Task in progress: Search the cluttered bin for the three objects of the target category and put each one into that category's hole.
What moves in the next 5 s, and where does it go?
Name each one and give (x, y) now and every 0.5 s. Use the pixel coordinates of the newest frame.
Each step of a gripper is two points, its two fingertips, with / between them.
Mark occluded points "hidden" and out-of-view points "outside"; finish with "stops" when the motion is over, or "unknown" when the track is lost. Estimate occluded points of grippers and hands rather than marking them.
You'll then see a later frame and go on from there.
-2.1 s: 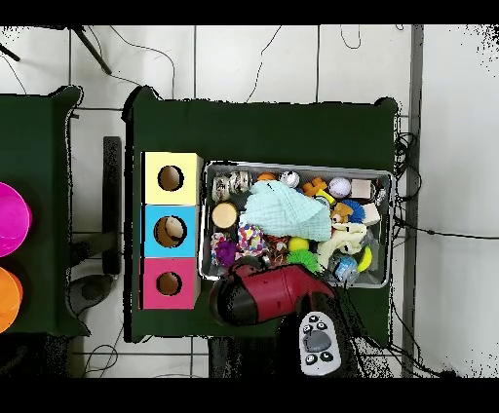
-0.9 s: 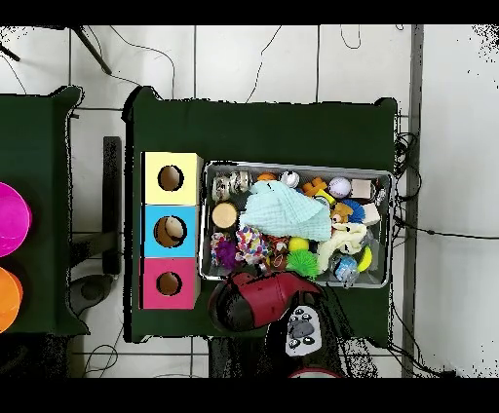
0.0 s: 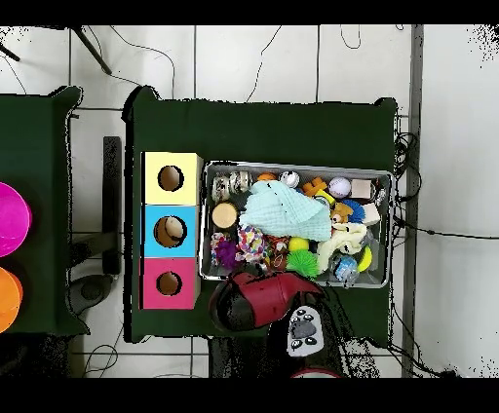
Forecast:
multicolored polka-dot cloth: (251, 243) (253, 231) (244, 232) (217, 234) (187, 226) (171, 219) (167, 207) (168, 196) (167, 183) (167, 180) (168, 176)
gripper: (258, 263)/(258, 263) (262, 251)/(262, 251) (253, 252)/(253, 252) (219, 257)/(219, 257) (194, 246)/(194, 246) (177, 238)/(177, 238) (175, 227)/(175, 227) (184, 210)/(184, 210) (181, 192)/(181, 192) (170, 192)/(170, 192) (176, 182)/(176, 182)

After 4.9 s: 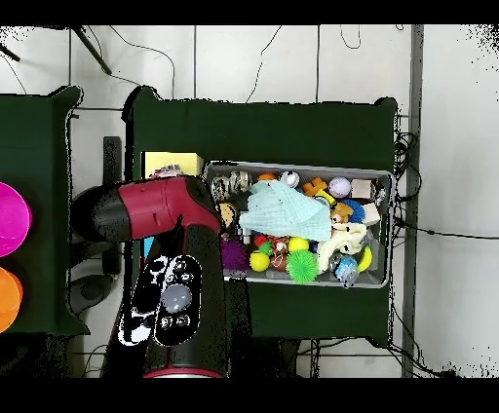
multicolored polka-dot cloth: (167, 179) (172, 167) (172, 164) (165, 166) (163, 176) (162, 179) (162, 179) (161, 177) (161, 177) (162, 177) (167, 178)
gripper: (175, 183)/(175, 183) (183, 162)/(183, 162) (182, 159)/(182, 159) (176, 163)/(176, 163) (175, 180)/(175, 180) (177, 190)/(177, 190) (176, 188)/(176, 188) (167, 180)/(167, 180) (168, 180)/(168, 180) (171, 180)/(171, 180) (181, 180)/(181, 180)

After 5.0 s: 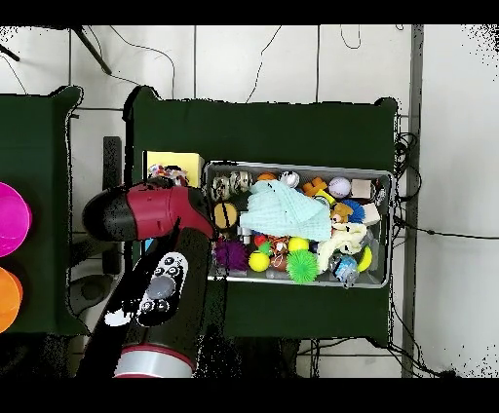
gripper: (181, 180)/(181, 180) (182, 177)/(182, 177) (185, 174)/(185, 174) (186, 174)/(186, 174) (186, 174)/(186, 174) (184, 175)/(185, 174) (183, 175)/(186, 174) (183, 175)/(185, 175) (179, 179)/(182, 179) (185, 183)/(189, 182) (186, 187)/(202, 184)

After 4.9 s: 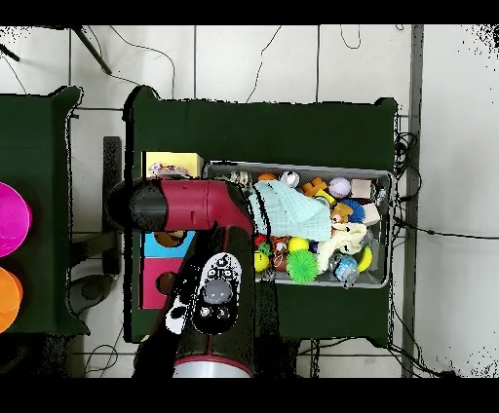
gripper: (186, 185)/(201, 182) (181, 198)/(197, 195) (163, 212)/(180, 208) (162, 204)/(179, 200) (160, 194)/(177, 190) (145, 185)/(162, 181) (147, 174)/(164, 170) (154, 170)/(172, 166) (168, 168)/(168, 168) (168, 168)/(168, 168) (164, 170)/(164, 170)

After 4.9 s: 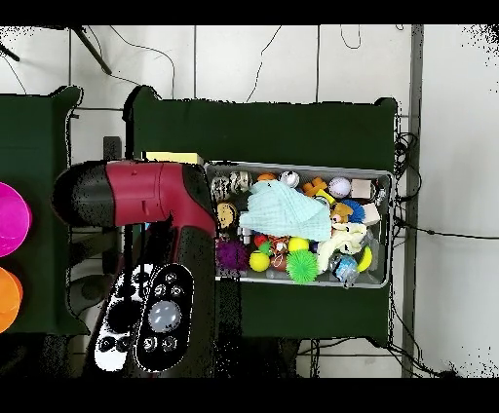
gripper: (165, 169)/(165, 169) (165, 173)/(165, 173) (169, 174)/(169, 174) (171, 175)/(171, 175) (170, 176)/(170, 176) (171, 175)/(171, 175) (175, 176)/(175, 176) (176, 174)/(176, 174) (181, 174)/(181, 174) (180, 177)/(180, 177) (171, 180)/(171, 180)

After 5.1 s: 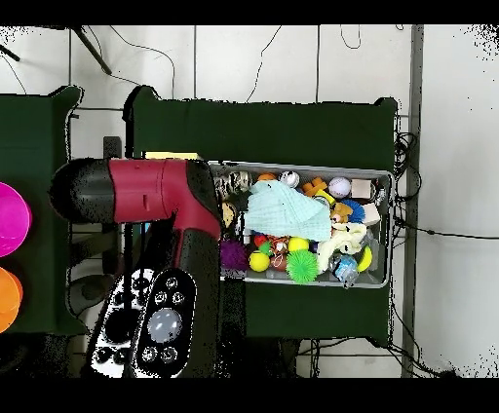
gripper: (171, 178)/(171, 178) (172, 168)/(172, 168) (184, 165)/(184, 165) (205, 167)/(205, 167) (219, 162)/(219, 162) (204, 164)/(223, 163) (204, 168)/(223, 166) (214, 179)/(233, 178) (224, 182)/(241, 179) (224, 186)/(241, 181) (221, 191)/(237, 186)

